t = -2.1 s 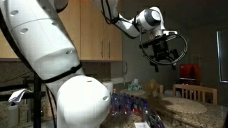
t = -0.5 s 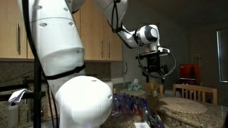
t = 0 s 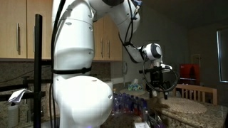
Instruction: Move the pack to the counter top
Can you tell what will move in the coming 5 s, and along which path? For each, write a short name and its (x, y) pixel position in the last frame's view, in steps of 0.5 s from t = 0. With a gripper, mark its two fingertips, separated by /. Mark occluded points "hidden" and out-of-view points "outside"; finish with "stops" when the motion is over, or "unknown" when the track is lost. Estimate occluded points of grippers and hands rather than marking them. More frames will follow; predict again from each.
gripper: (166, 99)/(152, 98) (163, 108)/(151, 108) (160, 107)/(148, 107) (154, 118)/(143, 118) (159, 123)/(147, 123) (160, 116)/(150, 117) (163, 121)/(153, 122) (163, 126)/(158, 127) (162, 124)/(161, 124) (166, 121)/(164, 121) (166, 119)/(163, 120)

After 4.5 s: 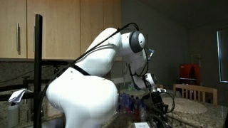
purple and silver snack pack: (159, 123) (159, 123) (159, 124) (160, 125) (160, 126) (160, 126) (161, 126) (164, 122) (170, 109) (176, 97) (181, 94)
clear bottle with blue cap: (143, 113) (143, 113) (144, 113) (145, 113) (147, 113) (149, 113) (151, 113) stops
gripper: (166, 121)/(164, 121) (166, 119)/(162, 120) (163, 119)/(153, 120) (164, 121)/(153, 123) (165, 121)/(158, 123) (165, 122)/(162, 123) (165, 122)/(163, 122) (165, 116)/(163, 117) (168, 101)/(166, 101) (174, 88)/(173, 89) (181, 87)/(180, 88)

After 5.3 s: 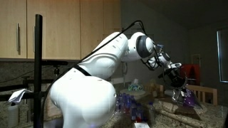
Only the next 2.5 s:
purple and silver snack pack: (186, 98) (189, 105) (191, 113) stops
gripper: (186, 92)/(185, 92) (189, 94)/(186, 95) (191, 89)/(183, 92) (178, 87)/(168, 89) (167, 89)/(158, 90) (166, 89)/(157, 90)

